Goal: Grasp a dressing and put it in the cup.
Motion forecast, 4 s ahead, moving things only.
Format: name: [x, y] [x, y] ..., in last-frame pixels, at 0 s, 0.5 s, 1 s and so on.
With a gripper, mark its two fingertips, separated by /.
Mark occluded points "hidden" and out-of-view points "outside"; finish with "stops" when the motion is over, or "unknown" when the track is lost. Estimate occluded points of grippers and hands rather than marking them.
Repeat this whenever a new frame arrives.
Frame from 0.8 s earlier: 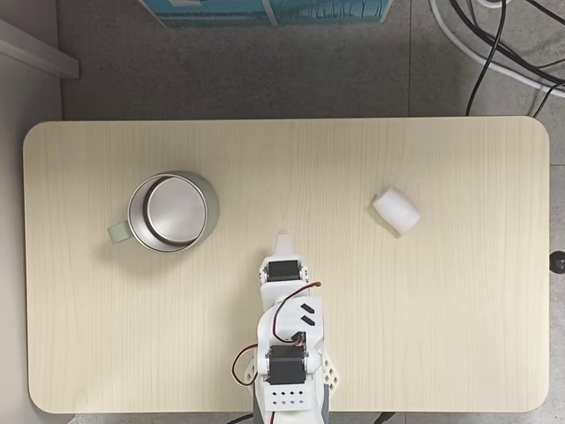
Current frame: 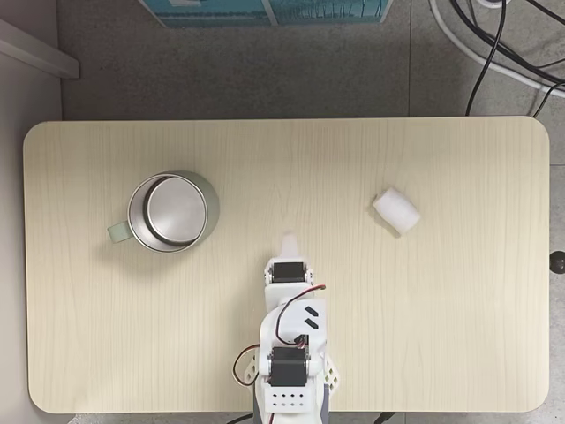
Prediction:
white gauze roll: [396, 211] [396, 211] [396, 211] [395, 212] [388, 216] [381, 220] [357, 223] [264, 224] [170, 225]
white robot gripper: [290, 231]/[290, 236] [356, 209]/[355, 215] [406, 193]/[399, 207] [407, 198]/[390, 228] [401, 205]/[387, 231] [396, 213]/[384, 233] [372, 217]/[365, 234] [277, 212]/[277, 229] [182, 206]/[190, 224]

